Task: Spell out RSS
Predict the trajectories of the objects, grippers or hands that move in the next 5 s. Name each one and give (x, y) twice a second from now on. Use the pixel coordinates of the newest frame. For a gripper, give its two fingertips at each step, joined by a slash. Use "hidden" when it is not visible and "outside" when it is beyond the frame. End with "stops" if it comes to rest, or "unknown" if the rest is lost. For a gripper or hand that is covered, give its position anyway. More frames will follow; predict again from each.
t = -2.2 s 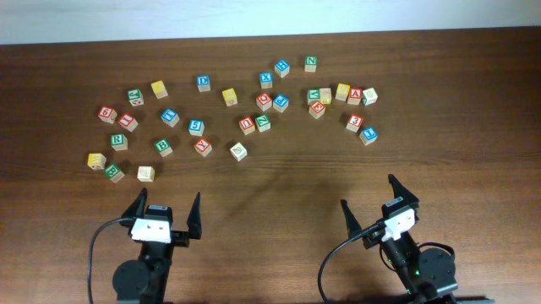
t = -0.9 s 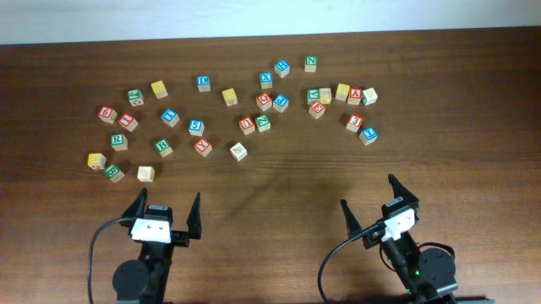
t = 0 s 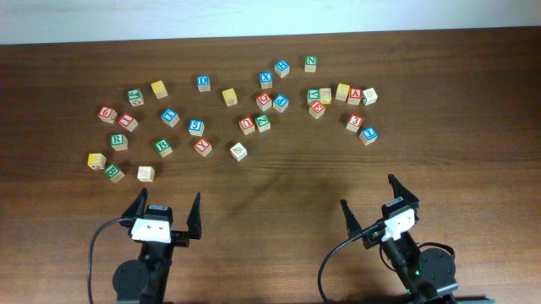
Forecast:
robot's left gripper: (148, 190)/(194, 195) (148, 190)/(194, 195) (151, 190)/(196, 195) (145, 184)/(190, 183) (149, 156)/(191, 151) (54, 157)/(98, 139) (85, 139)/(126, 137) (107, 141)/(130, 140) (115, 140)/(122, 140) (106, 127)/(113, 126) (188, 120)/(196, 121)

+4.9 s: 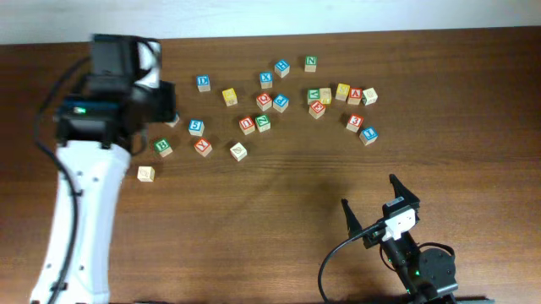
robot's left gripper: (154, 97)/(163, 97) (223, 180)/(231, 180) (230, 183)/(237, 183) (225, 184)/(237, 185) (226, 186)/(234, 186) (213, 156)/(244, 158) (166, 143)/(220, 145) (167, 82)/(216, 93) (204, 68)/(229, 97) (219, 69)/(236, 94) (223, 82)/(235, 100)

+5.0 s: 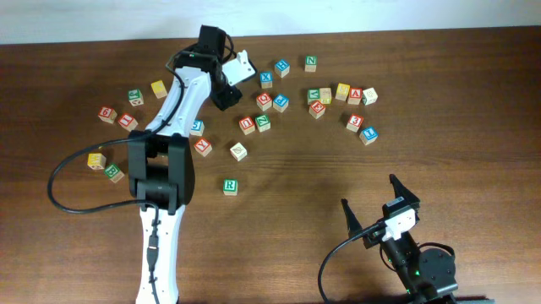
robot's left gripper: (223, 82)/(235, 100) (227, 88)/(234, 99) (228, 90)/(233, 96) (215, 75)/(222, 78) (191, 103)/(201, 105) (236, 155)/(245, 156) (252, 181)/(259, 181) (250, 187)/(257, 187) (247, 187)/(254, 187) stops

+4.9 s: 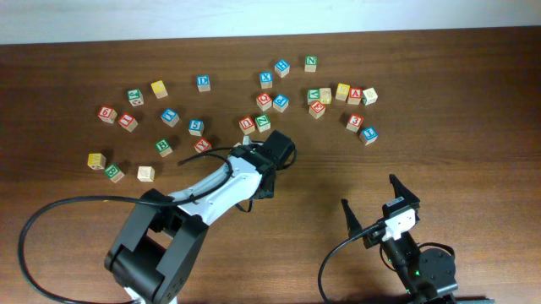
robot's left gripper: (243, 187)/(252, 187) (242, 187)/(254, 188) (244, 184)/(255, 185) (245, 172)/(264, 173) (172, 139)/(198, 135) (149, 217)/(201, 223) stops
robot's right gripper: (343, 198)/(382, 178) (343, 198)/(382, 178) (343, 198)/(382, 178) (343, 198)/(382, 178) (343, 198)/(382, 178) (342, 197)/(378, 181) (330, 205)/(360, 197) (309, 139)/(344, 132) (294, 74)/(330, 72) (305, 80)/(338, 84) (300, 90)/(332, 94)

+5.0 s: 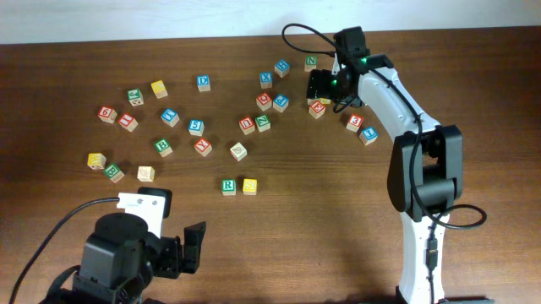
robot's right gripper: (300, 90)/(332, 94) (310, 90)/(343, 93) (315, 82)/(338, 85) (320, 82)/(340, 86) (322, 83)/(338, 88) (324, 86)/(337, 91) (328, 87)/(334, 89) (337, 61)/(340, 62) (334, 127)/(337, 126) (275, 182)/(277, 182) (261, 186)/(263, 187)

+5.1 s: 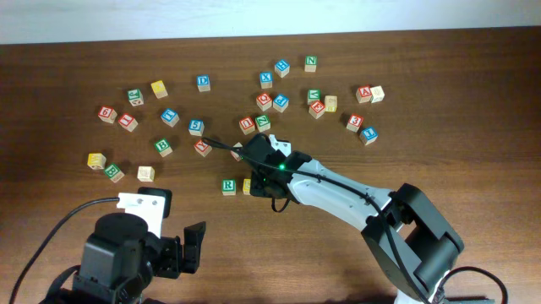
robot's left gripper: (150, 220)/(201, 226) (150, 220)/(201, 226) (150, 220)/(201, 226) (150, 220)/(201, 226) (150, 220)/(201, 226) (150, 220)/(201, 226) (149, 220)/(201, 226) (144, 211)/(197, 216) (172, 165)/(172, 165) (191, 177)/(191, 177) (209, 185)/(209, 185)
robot's right gripper: (261, 186)/(262, 186) (257, 187)/(259, 187) (253, 186)/(259, 186) (250, 186)/(262, 186) (252, 184)/(264, 183) (249, 172)/(262, 171) (291, 149)/(291, 149) (291, 177)/(291, 177) (284, 176)/(285, 176) (281, 175)/(282, 175) (278, 180)/(278, 180)

